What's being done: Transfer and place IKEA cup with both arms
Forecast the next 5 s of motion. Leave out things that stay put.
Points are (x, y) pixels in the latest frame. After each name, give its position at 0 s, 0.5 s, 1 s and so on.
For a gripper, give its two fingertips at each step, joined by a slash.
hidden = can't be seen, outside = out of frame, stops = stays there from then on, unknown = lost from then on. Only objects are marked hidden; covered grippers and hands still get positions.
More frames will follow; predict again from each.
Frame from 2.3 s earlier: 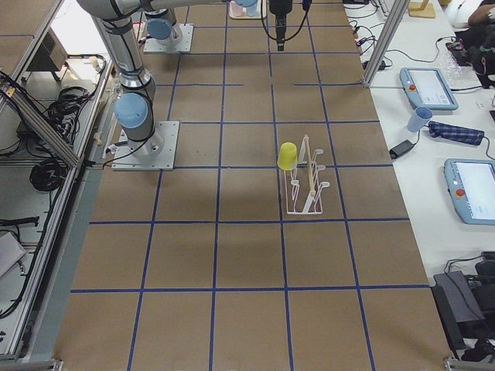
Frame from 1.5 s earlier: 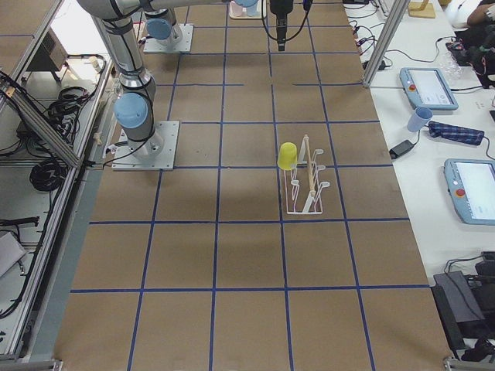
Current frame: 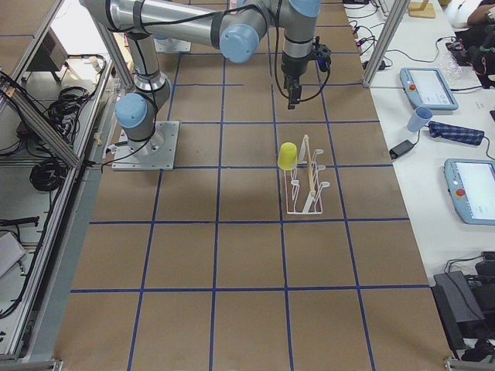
yellow cup: (287, 156) (287, 156) (287, 156) (287, 156) (287, 156) (287, 156) (287, 152) (288, 145) (289, 136) (283, 105) hidden
robot's right gripper: (288, 88)/(291, 108) (292, 116)/(296, 134) (294, 129)/(297, 147) (291, 139)/(294, 156) (288, 142)/(291, 159) (287, 145)/(290, 161) (288, 149)/(290, 161) (291, 145)/(293, 157) (290, 129)/(292, 141) (283, 95)/(285, 109) (273, 53)/(272, 71)

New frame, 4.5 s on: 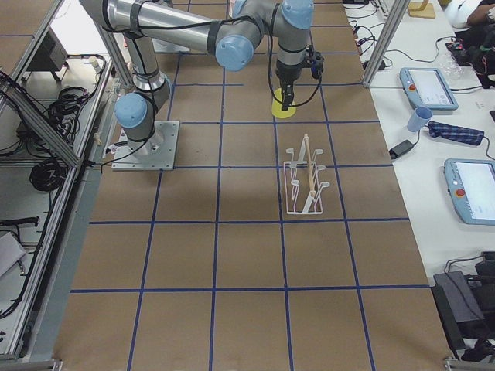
robot's right gripper: (283, 93)/(285, 107) (273, 50)/(271, 68) (267, 11)/(262, 30) outside outside outside outside outside outside outside outside

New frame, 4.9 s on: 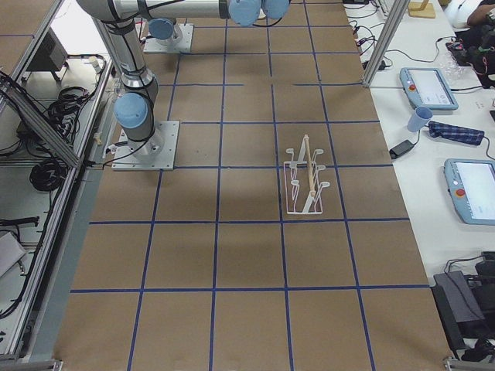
robot's left gripper: outside outside outside (248, 5)/(248, 5) (245, 1)/(245, 1) outside outside outside outside outside outside
robot's right gripper: outside outside outside/(271, 3) (273, 16)/(268, 40) (268, 44)/(262, 62) (271, 48)/(267, 63) (279, 48)/(278, 63) (273, 46)/(274, 61) stops

